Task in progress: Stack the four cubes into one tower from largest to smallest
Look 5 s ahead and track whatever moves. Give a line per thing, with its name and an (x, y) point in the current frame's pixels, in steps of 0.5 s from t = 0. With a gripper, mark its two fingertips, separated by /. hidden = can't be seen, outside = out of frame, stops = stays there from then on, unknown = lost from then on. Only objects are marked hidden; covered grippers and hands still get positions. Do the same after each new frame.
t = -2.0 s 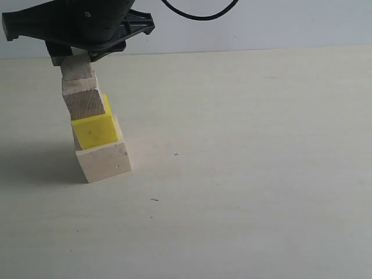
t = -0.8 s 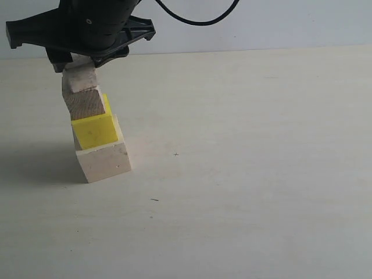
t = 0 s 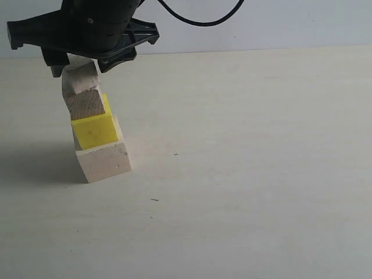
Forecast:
small wooden cube: (80, 74) (81, 74) (81, 74) hidden (78, 74) (76, 73) (75, 72) (74, 71) (73, 71) (73, 71) hidden
robot's right gripper: (53, 70)/(100, 68) (52, 76)/(100, 74) (42, 84)/(93, 83) (70, 91)/(84, 90) (83, 84)/(105, 80) (79, 88)/(101, 85) (73, 82)/(95, 79) (60, 84)/(84, 82) (52, 82)/(76, 82) (47, 78)/(71, 78) (37, 88)/(63, 88)

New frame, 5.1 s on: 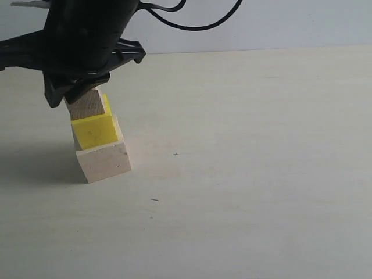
small wooden cube: hidden (73, 71) (73, 71) (73, 71) (73, 71) (75, 70) (80, 69) (82, 68) stops
medium wooden cube: (83, 96) (83, 96) (83, 96) (83, 96) (83, 96) (84, 96) (89, 93) (92, 92) stops
yellow cube: (93, 124) (93, 124) (93, 124) (93, 124) (93, 124) (96, 122) (101, 119) stops
large wooden cube: (102, 152) (102, 152) (102, 152) (102, 152) (102, 152) (104, 150) (107, 147) stops
robot's left gripper: outside outside (11, 183)/(11, 183) (30, 174)/(31, 174) (55, 178)/(56, 178) (85, 177)/(85, 177) (107, 167)/(107, 167) (117, 165)/(117, 166) (78, 160)/(78, 160) (47, 150)/(47, 150) (71, 157)/(83, 151)
robot's right gripper: (47, 99)/(65, 97) (92, 97)/(92, 97) (151, 124)/(151, 124) (302, 16)/(302, 15) outside stops

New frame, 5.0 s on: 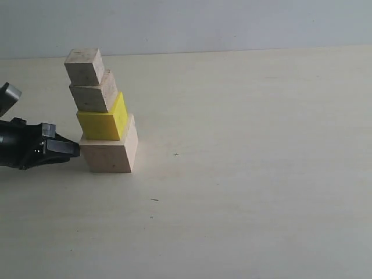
small wooden cube: (84, 67) (85, 68) (86, 67) (89, 64) (94, 61) (102, 61) (105, 59) (107, 57) (109, 50) (110, 46) (110, 46)
medium wooden cube: (94, 91) (94, 92) (95, 91) (97, 88) (101, 86) (109, 85) (112, 83) (114, 80) (116, 74) (117, 69) (117, 69)
yellow cube: (102, 117) (103, 119) (104, 118) (106, 114) (110, 112) (117, 111) (120, 109) (122, 106) (123, 100) (123, 95) (123, 95)
large wooden cube: (109, 145) (110, 146) (112, 146) (113, 142) (116, 139) (123, 137) (126, 136) (128, 133) (129, 127) (129, 122) (129, 122)
robot's left gripper: (71, 157)/(83, 151) (71, 161)/(86, 162) (85, 158)/(99, 169) (87, 147)/(103, 160) (93, 142)/(108, 155) (109, 155)/(123, 168) (107, 152)/(122, 164) (109, 148)/(126, 157) (110, 131)/(126, 141) (108, 128)/(124, 139) (65, 108)/(83, 106)

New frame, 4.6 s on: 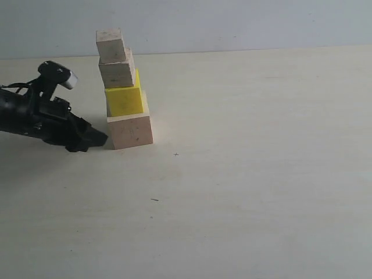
small wooden cube: (110, 46) (110, 46) (111, 46) (113, 46) (122, 46) (134, 47) (144, 48) (149, 48) stops
medium wooden cube: (117, 69) (117, 69) (117, 69) (119, 69) (128, 70) (139, 71) (149, 72) (153, 72) stops
yellow cube: (123, 95) (123, 95) (123, 95) (126, 95) (134, 95) (144, 96) (153, 97) (157, 97) stops
large wooden cube: (129, 122) (129, 122) (129, 122) (131, 121) (138, 122) (148, 123) (156, 124) (160, 124) stops
robot's left gripper: (93, 130)/(109, 142) (70, 108)/(88, 104) (96, 115)/(110, 110) (98, 108)/(112, 105) (111, 112)/(125, 110) (115, 112)/(128, 109) (127, 115)/(140, 113) (130, 121)/(144, 118) (131, 120)/(144, 117) (98, 84)/(112, 81) (90, 49)/(90, 49)
robot's right gripper: outside outside outside outside outside outside outside outside outside outside (265, 12)/(265, 12)

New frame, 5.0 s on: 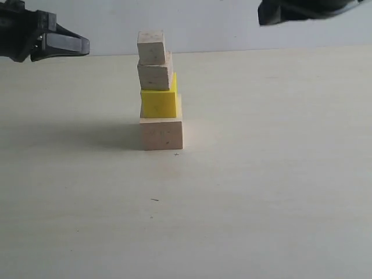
robot's left gripper: (90, 49)/(90, 49) (72, 33)/(72, 33) (83, 64)/(83, 64) (83, 66)/(84, 66) (100, 68)/(100, 68) (116, 74)/(116, 74) (119, 72)/(119, 72) (124, 71)/(124, 71) (130, 72)/(130, 72) (129, 72)/(130, 72) (136, 79)/(137, 79)
robot's right gripper: (265, 12)/(265, 12) (266, 20)/(266, 20) (215, 60)/(215, 60) (212, 61)/(212, 61) (207, 61)/(207, 61) (190, 58)/(190, 58) (185, 62)/(185, 62) (185, 62)/(185, 62) (185, 62)/(185, 62) (185, 66)/(185, 66) (185, 66)/(185, 66)

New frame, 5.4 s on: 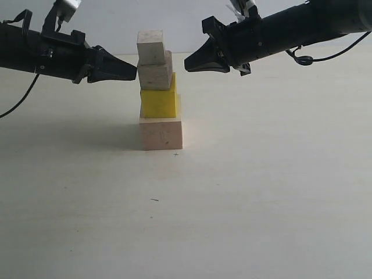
robot's right gripper: (185, 66)/(185, 66) (185, 70)/(185, 70) (185, 70)/(185, 70) (185, 70)/(185, 70) (185, 70)/(185, 70) (185, 69)/(185, 69) (178, 54)/(178, 54) (177, 54)/(177, 54) (175, 42)/(176, 43) (176, 45)/(176, 45) (168, 49)/(168, 49)

